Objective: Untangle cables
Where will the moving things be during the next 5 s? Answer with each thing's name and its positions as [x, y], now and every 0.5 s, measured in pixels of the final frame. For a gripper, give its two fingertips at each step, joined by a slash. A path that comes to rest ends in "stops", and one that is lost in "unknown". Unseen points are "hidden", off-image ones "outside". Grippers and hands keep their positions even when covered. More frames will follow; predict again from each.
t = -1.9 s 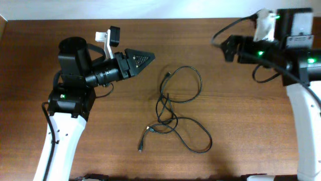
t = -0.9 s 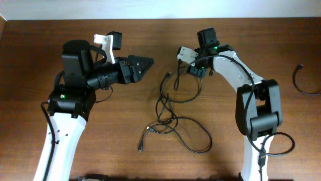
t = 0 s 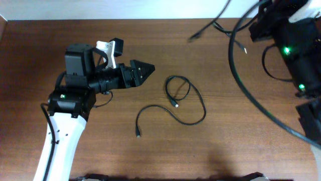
thin black cable: [232, 23] hidden hidden hidden hidden hidden hidden [311, 138] stops
robot's left gripper: [137, 70]/[154, 67] [138, 73]/[155, 70] [144, 77]/[158, 74] [146, 78]/[159, 75] [146, 77]/[159, 75] [146, 78]/[159, 75] [146, 81]/[159, 77] [148, 78]/[160, 77] [148, 80]/[160, 78] stops
robot's right gripper: outside outside outside [281, 80]/[304, 91] [268, 110]/[285, 115] [303, 64]/[303, 64] outside [308, 52]/outside [189, 74]/[212, 81] [187, 100]/[187, 100] [177, 62]/[189, 64]

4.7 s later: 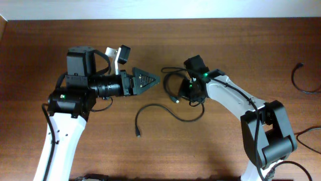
black cable with silver plug: [174, 101] [174, 101] [172, 97] [167, 83] [174, 81] [161, 89] [169, 122] [171, 129] [170, 129] [179, 117] [204, 87]
robot's left gripper: [148, 81]/[160, 79] [147, 82]/[160, 79] [147, 82]/[160, 80] [147, 82]/[159, 79] [146, 81]/[159, 80] [133, 87]/[152, 85] [128, 88]/[149, 87] [128, 90]/[149, 88] [131, 90]/[150, 89] stops
robot's right gripper: [185, 97]/[185, 97] [183, 78]/[198, 83] [183, 87]/[183, 87] [183, 56]/[183, 56] [190, 67]/[190, 67] [164, 52]/[164, 52] [222, 15]/[222, 15] [198, 83]/[211, 88] [186, 120]/[197, 121] [172, 118]/[172, 118] [183, 62]/[183, 62]

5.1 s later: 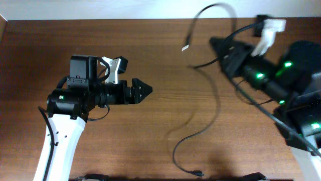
black cable with silver plug: [209, 80] [213, 71] [211, 69] [212, 68] [211, 67] [201, 62] [183, 65] [162, 68] [157, 68] stops
robot's left gripper: [133, 91]/[152, 90] [169, 86]/[182, 104] [213, 69]/[224, 89] [202, 79]/[211, 96] [230, 93]/[234, 107] [205, 89]/[205, 89] [170, 58]/[170, 58] [170, 51]/[170, 51] [168, 42]/[168, 42] [175, 43]/[175, 43] [170, 47]/[170, 47]
robot's right gripper: [208, 43]/[208, 43] [236, 0]/[236, 0] outside outside outside [246, 19]/[246, 19] [225, 79]/[230, 79] [198, 86]/[204, 74] [176, 86]/[179, 76] [170, 94]/[170, 82] [168, 88]/[175, 75]

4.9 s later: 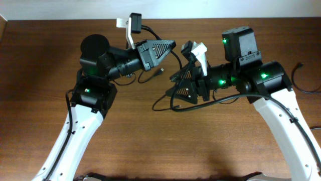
black cable with silver plug: [160, 68] [154, 69] [152, 74] [211, 90] [278, 109] [309, 135] stops
robot's left gripper: [175, 43]/[175, 43] [164, 54]/[164, 54] [161, 54]/[161, 54] [162, 53]/[172, 57] [163, 62]/[172, 66] [164, 67]/[173, 70] [115, 52]/[125, 52] [92, 86]/[100, 87] [99, 88]/[124, 97] [101, 85]/[129, 106] [108, 103]/[131, 116]
robot's right gripper: [167, 93]/[170, 81] [168, 81]/[176, 67] [165, 79]/[167, 71] [188, 42]/[188, 42] outside outside [292, 55]/[310, 74] [266, 121]/[300, 130] [257, 125]/[287, 134] stops

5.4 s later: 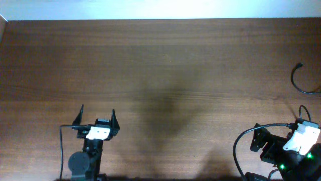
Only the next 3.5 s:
robot's right gripper: [256, 125]/[287, 134] [256, 125]/[287, 134] [256, 125]/[287, 134] [258, 120]/[291, 124] [239, 103]/[267, 102] [236, 108]/[263, 110] stops

